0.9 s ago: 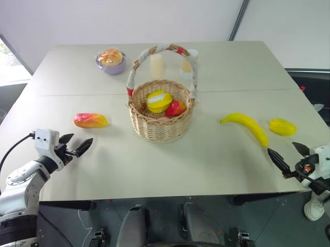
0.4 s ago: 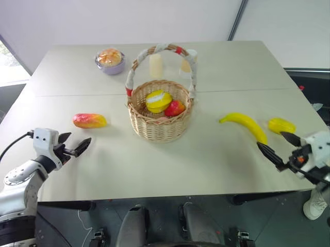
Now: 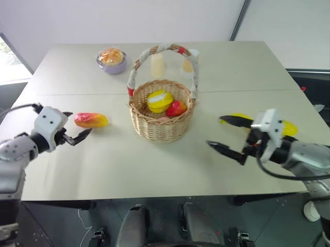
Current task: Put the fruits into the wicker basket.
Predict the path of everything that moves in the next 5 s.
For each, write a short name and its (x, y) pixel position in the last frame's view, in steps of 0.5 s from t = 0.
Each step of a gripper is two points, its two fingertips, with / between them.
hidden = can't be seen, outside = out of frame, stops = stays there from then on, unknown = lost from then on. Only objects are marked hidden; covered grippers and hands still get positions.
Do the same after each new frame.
red and yellow mango: (90, 120) (93, 117) (94, 115) (110, 88) (163, 92) (157, 114) stops
yellow banana: (248, 125) (248, 125) (248, 125) (248, 125) (248, 125) (248, 125) (242, 121) (200, 99) (179, 99) (167, 103) (164, 105)
left gripper: (73, 113)/(92, 128) (88, 111)/(96, 123) (92, 110)/(98, 120) (109, 79)/(118, 95) (165, 82)/(176, 98) (172, 98)/(183, 122) (167, 106)/(178, 131) (128, 101)/(143, 119) (125, 99)/(140, 116) (131, 96)/(146, 114) (146, 102)/(159, 123)
right gripper: (206, 142)/(219, 117) (171, 163)/(177, 132) (170, 160)/(176, 129) (179, 146)/(188, 117) (196, 135)/(208, 111) (236, 128)/(253, 114) (235, 121)/(245, 112) (195, 101)/(205, 90) (170, 93)/(183, 77) (162, 91)/(177, 65) (205, 105)/(217, 85)

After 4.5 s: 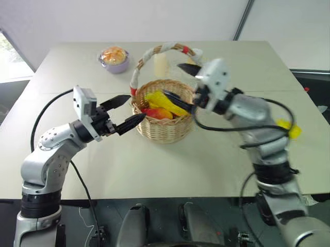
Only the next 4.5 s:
red and yellow mango: (157, 114) (156, 114) (155, 115) (154, 115) (157, 115) (157, 115) (155, 115) (175, 101) (216, 90) (236, 88)
yellow banana: (167, 103) (164, 105) (162, 106) (160, 108) (161, 108) (161, 106) (158, 105) (179, 94) (224, 85) (246, 82)
yellow starfruit: (283, 127) (282, 125) (281, 123) (255, 114) (176, 97) (154, 109) (149, 114) (167, 101) (208, 88) (229, 84)
wicker basket: (161, 106) (161, 106) (161, 106) (161, 106) (161, 106) (161, 106) (160, 106) (183, 94) (227, 85) (249, 83)
yellow fruit with white tape: (159, 100) (159, 100) (159, 100) (159, 100) (159, 100) (159, 100) (158, 99) (180, 88) (224, 81) (247, 80)
small red fruit: (176, 108) (176, 108) (176, 108) (176, 108) hidden (176, 108) (175, 108) (196, 98) (238, 93) (258, 93)
left gripper: (131, 96)/(146, 114) (146, 102)/(159, 123) (160, 109)/(172, 131) (156, 110)/(168, 133) (131, 107)/(146, 125) (129, 103)/(144, 121) (134, 102)/(148, 119) (137, 102)/(152, 118) (141, 100)/(156, 117) (143, 99)/(158, 115)
right gripper: (162, 91)/(177, 65) (205, 105)/(217, 85) (247, 120)/(258, 104) (249, 120)/(260, 109) (168, 104)/(180, 88) (176, 106)/(191, 85) (179, 95)/(196, 84) (208, 84)/(216, 77) (257, 78)/(262, 74) (280, 72)/(290, 73)

